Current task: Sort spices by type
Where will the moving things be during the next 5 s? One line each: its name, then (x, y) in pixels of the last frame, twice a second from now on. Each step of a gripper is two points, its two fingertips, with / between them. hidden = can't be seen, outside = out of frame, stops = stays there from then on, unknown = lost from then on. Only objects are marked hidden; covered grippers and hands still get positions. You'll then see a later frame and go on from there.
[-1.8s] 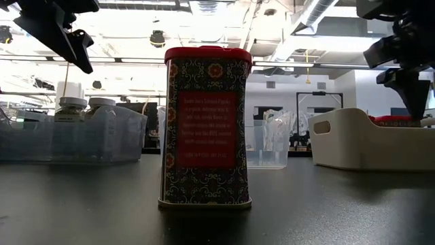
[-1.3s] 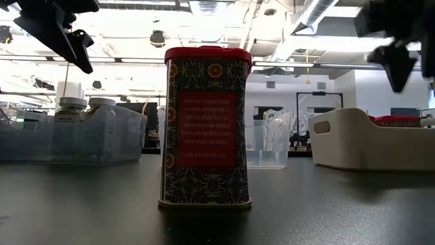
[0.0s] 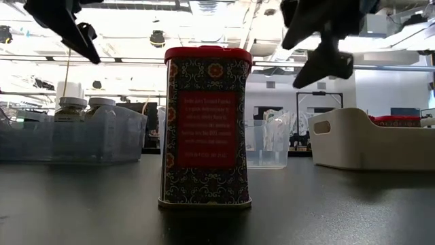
robot's left gripper: (98, 62)/(83, 50) (83, 30)/(78, 12) outside outside outside outside outside outside outside outside outside
robot's right gripper: (288, 52)/(298, 93) (336, 41)/(335, 77) (390, 17)/(364, 60) (408, 21)/(373, 62) (408, 21)/(373, 62) (408, 21)/(373, 62) (408, 21)/(373, 62) (409, 25)/(374, 64) stops

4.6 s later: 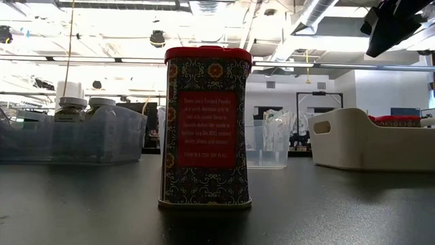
spice grinder bottle with dark label: hidden hidden hidden hidden hidden hidden hidden hidden hidden (128, 45) (165, 54)
robot's left gripper: outside outside outside outside outside outside outside outside outside (90, 42)/(112, 20) (144, 49)/(172, 32)
robot's right gripper: (409, 25)/(375, 64) (409, 25)/(375, 64) (409, 25)/(374, 64) (409, 25)/(375, 64) (409, 25)/(375, 64) (409, 25)/(375, 64) (409, 25)/(375, 64) (409, 25)/(375, 64) (404, 27)/(372, 65) (405, 27)/(386, 64) (418, 23)/(396, 51)

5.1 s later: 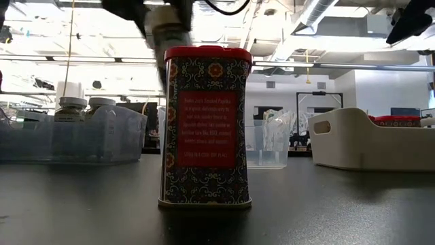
spice grinder bottle with dark label: (175, 56) (227, 73) (222, 80) hidden hidden hidden hidden hidden hidden hidden hidden
robot's left gripper: (156, 50)/(187, 34) (204, 69)/(234, 54) (199, 71)/(230, 61) (191, 92)/(223, 87) (188, 109)/(218, 107) (187, 112)/(216, 110) stops
robot's right gripper: (409, 27)/(391, 51) (404, 56)/(388, 75) (405, 62)/(387, 79) (400, 52)/(383, 73) (399, 61)/(384, 79) (400, 62)/(384, 80) stops

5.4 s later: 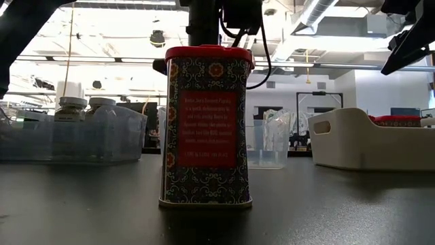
robot's left gripper: (186, 113)/(216, 112) (186, 113)/(216, 112) (186, 113)/(217, 112) (184, 113)/(218, 112) (184, 113)/(219, 111) (184, 106)/(219, 103) (184, 96)/(219, 91) (185, 58)/(215, 44) (199, 42)/(216, 21) (229, 45)/(239, 25) (253, 32)/(266, 5)
robot's right gripper: (403, 64)/(386, 81) (403, 64)/(386, 81) (403, 64)/(386, 81) (403, 64)/(386, 81) (403, 64)/(386, 81) (403, 64)/(386, 81) (402, 64)/(387, 82) (402, 64)/(386, 82) (394, 62)/(387, 83) (385, 73)/(385, 90) (385, 81)/(386, 96)

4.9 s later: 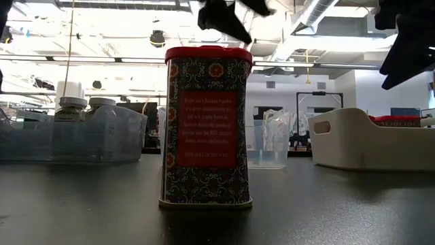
robot's left gripper: (253, 41)/(266, 15) (247, 2)/outside (221, 2)/outside outside outside outside outside outside outside outside outside
robot's right gripper: (384, 81)/(386, 96) (387, 84)/(391, 99) (383, 63)/(388, 75) (376, 52)/(386, 69) (378, 51)/(393, 72) outside outside outside outside outside outside

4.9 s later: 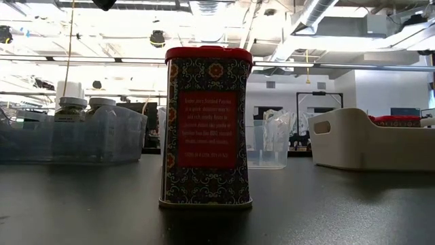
spice grinder bottle with dark label: hidden hidden hidden (312, 25) (258, 35) (255, 74) (251, 112) (249, 127) stops
robot's left gripper: outside outside outside (115, 4)/outside (115, 18)/outside (115, 18)/outside (115, 18)/outside (115, 19)/outside (114, 19)/outside (113, 22)/outside (113, 24)/outside
robot's right gripper: outside outside outside outside/(323, 22) (270, 22)/(270, 39) (260, 65)/(258, 75) (254, 102)/(256, 109) (250, 110)/(252, 116) (247, 109)/(249, 115) (247, 108)/(249, 115) (251, 110)/(253, 116)

